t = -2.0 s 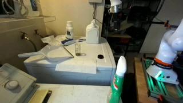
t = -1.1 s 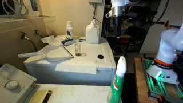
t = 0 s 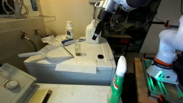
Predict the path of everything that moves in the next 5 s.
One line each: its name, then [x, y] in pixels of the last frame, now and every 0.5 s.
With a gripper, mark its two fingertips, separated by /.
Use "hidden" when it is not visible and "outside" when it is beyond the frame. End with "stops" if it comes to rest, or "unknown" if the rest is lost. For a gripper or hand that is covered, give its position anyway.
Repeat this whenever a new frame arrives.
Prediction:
small clear glass jar: [78, 50] [78, 50] [78, 50] [78, 50] [78, 50] [78, 50] [78, 50] [78, 47] [80, 41] [83, 36] [80, 34]
gripper: [94, 38]/[93, 40] [87, 36]/[85, 42] [85, 37]/[83, 42] [81, 41]/[76, 46] [79, 41]/[73, 46] [80, 46]/[74, 51] [79, 47]/[74, 51] [78, 47]/[75, 50] [79, 38]/[76, 40] [83, 36]/[81, 38] [80, 33]/[78, 35]

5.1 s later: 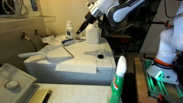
small clear glass jar: [79, 33] [85, 34] [98, 40] [100, 40] [106, 40] [106, 40] [105, 39] [103, 37] stops
gripper: [79, 32]/[77, 34] [84, 33]/[84, 35] [97, 39]/[97, 41] [99, 39]/[99, 41] [105, 40]/[104, 42] [105, 39]/[104, 41] [105, 39]/[103, 40] [104, 38]/[101, 39] [105, 38]/[101, 40] [106, 35]/[101, 36] [104, 30]/[101, 30]

